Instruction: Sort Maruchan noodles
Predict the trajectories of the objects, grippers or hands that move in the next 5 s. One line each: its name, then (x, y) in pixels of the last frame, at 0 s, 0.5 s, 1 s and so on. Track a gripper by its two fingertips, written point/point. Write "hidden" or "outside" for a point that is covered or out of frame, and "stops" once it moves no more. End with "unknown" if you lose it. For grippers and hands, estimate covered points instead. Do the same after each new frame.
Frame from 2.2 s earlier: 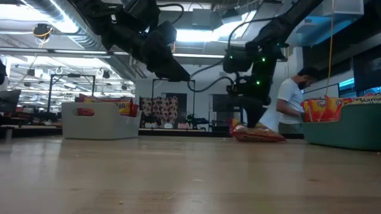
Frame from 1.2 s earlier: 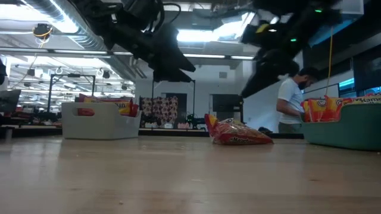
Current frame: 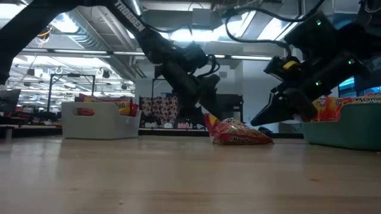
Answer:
red Maruchan noodle packet: (238, 132) (238, 130) (236, 124) (234, 127) (231, 129) (231, 129) (230, 125) (207, 106) (179, 83) (142, 75) (120, 87)
robot's left gripper: (213, 128)/(222, 119) (219, 127)/(229, 118) (228, 121)/(236, 107) (229, 117)/(237, 101) (224, 128)/(234, 118) (228, 124)/(231, 121) (231, 120)/(231, 120) (212, 91)/(212, 90) (191, 71)/(191, 71) (150, 63)/(150, 63) (120, 72)/(120, 72)
robot's right gripper: (251, 125)/(251, 125) (250, 133)/(250, 133) (250, 133)/(250, 133) (250, 133)/(250, 133) (249, 132)/(249, 132) (248, 131)/(248, 131) (244, 123)/(244, 123) (238, 102)/(238, 102) (241, 92)/(241, 92) stops

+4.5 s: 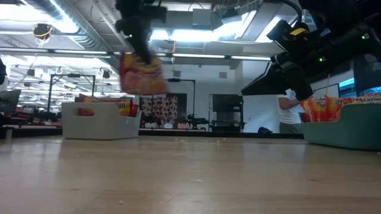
red Maruchan noodle packet: (142, 75) (120, 87) (103, 99) (104, 96) (99, 103) (108, 104) (114, 104) (114, 105) (111, 110) stops
robot's left gripper: (150, 63)/(150, 63) (120, 72)/(120, 72) (113, 94)/(113, 94) (112, 85)/(112, 85) (107, 93)/(107, 93) (122, 100)/(122, 100) (133, 98)/(131, 99) (137, 82)/(138, 82) (112, 104)/(112, 103) (120, 101)/(119, 100) (114, 113)/(112, 113)
robot's right gripper: (242, 94)/(242, 93) (242, 94)/(242, 94) (242, 94)/(242, 94) (242, 94)/(242, 94) (241, 94)/(241, 94) (241, 94)/(241, 94) (241, 94)/(241, 94) (240, 93)/(240, 93) (234, 94)/(234, 94) stops

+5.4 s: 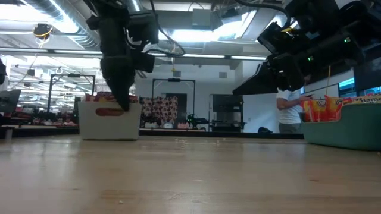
red Maruchan noodle packet: (112, 111) (145, 112) (155, 110) (162, 108) (166, 107) (167, 103) (170, 103) (171, 104) stops
white plastic bin of noodle packets: (110, 121) (145, 122) (154, 120) (161, 118) (166, 114) (163, 109) (168, 111) (171, 113) stops
robot's left gripper: (126, 111)/(126, 111) (157, 116)/(157, 116) (173, 108)/(173, 108) (179, 105)/(179, 105) (179, 105)/(179, 105) (176, 100)/(176, 100) (179, 96)/(179, 95) (181, 88)/(181, 87) (181, 78)/(180, 78) (171, 94)/(170, 96) (173, 94)/(173, 94)
robot's right gripper: (233, 93)/(233, 93) (230, 86)/(230, 86) (215, 71)/(214, 73) (183, 103)/(183, 102) (183, 109)/(183, 108) (182, 107)/(182, 107) (184, 111)/(184, 111) stops

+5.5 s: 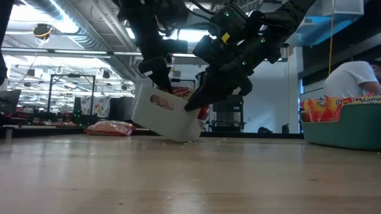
red Maruchan noodle packet: (173, 107) (174, 108) (175, 109) (171, 109) (169, 113) (176, 114) (183, 114) (188, 116) (190, 115) (188, 116) (186, 116)
white plastic bin of noodle packets: (170, 115) (171, 119) (171, 122) (172, 122) (172, 122) (181, 122) (190, 123) (193, 124) (192, 124) (190, 123) (187, 123)
robot's left gripper: (171, 96)/(171, 96) (172, 96)/(172, 96) (176, 94)/(176, 94) (177, 89)/(177, 90) (158, 79)/(158, 80) (139, 115)/(139, 114) (158, 106)/(158, 106) (159, 105)/(159, 104) (171, 89)/(171, 88) (176, 105)/(174, 106) (177, 113)/(176, 114)
robot's right gripper: (185, 109)/(185, 109) (189, 102)/(187, 102) (174, 91)/(174, 90) (175, 111)/(175, 111) (176, 112)/(176, 112) (174, 110)/(174, 110) (173, 112)/(172, 112) (177, 109)/(177, 109) (190, 86)/(190, 86) (199, 92)/(199, 92) (190, 96)/(190, 96)

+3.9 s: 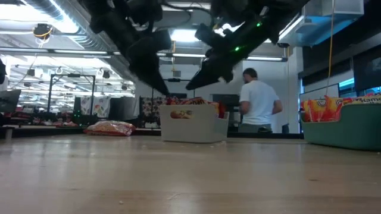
robot's left gripper: (166, 95)/(166, 95) (176, 98)/(174, 98) (176, 114)/(174, 115) (178, 113)/(178, 113) (181, 110)/(181, 110) (181, 110)/(181, 110) (182, 110)/(182, 110) (184, 99)/(182, 99) (170, 79)/(170, 80) (143, 85)/(146, 87) (122, 98)/(128, 100)
robot's right gripper: (186, 90)/(186, 89) (199, 92)/(199, 92) (193, 94)/(193, 94) (186, 108)/(186, 108) (184, 120)/(184, 120) (177, 123)/(177, 123) (177, 122)/(177, 122) (180, 106)/(181, 106) (208, 85)/(205, 89) (238, 76)/(230, 84) (237, 71)/(228, 79)

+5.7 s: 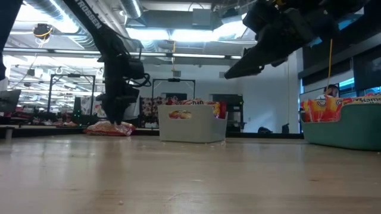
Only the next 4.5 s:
red Maruchan noodle packet: (110, 128) (110, 128) (115, 128) (118, 130) (118, 130) (117, 130) (115, 131) (114, 131) (113, 130) (121, 126)
robot's left gripper: (114, 123)/(119, 125) (110, 128)/(115, 130) (117, 131)/(121, 131) (115, 132)/(117, 129) (127, 106)/(127, 105) (134, 112)/(132, 110) (131, 128)/(129, 124) (124, 136)/(123, 133) (123, 134)/(123, 134) (129, 112)/(129, 112)

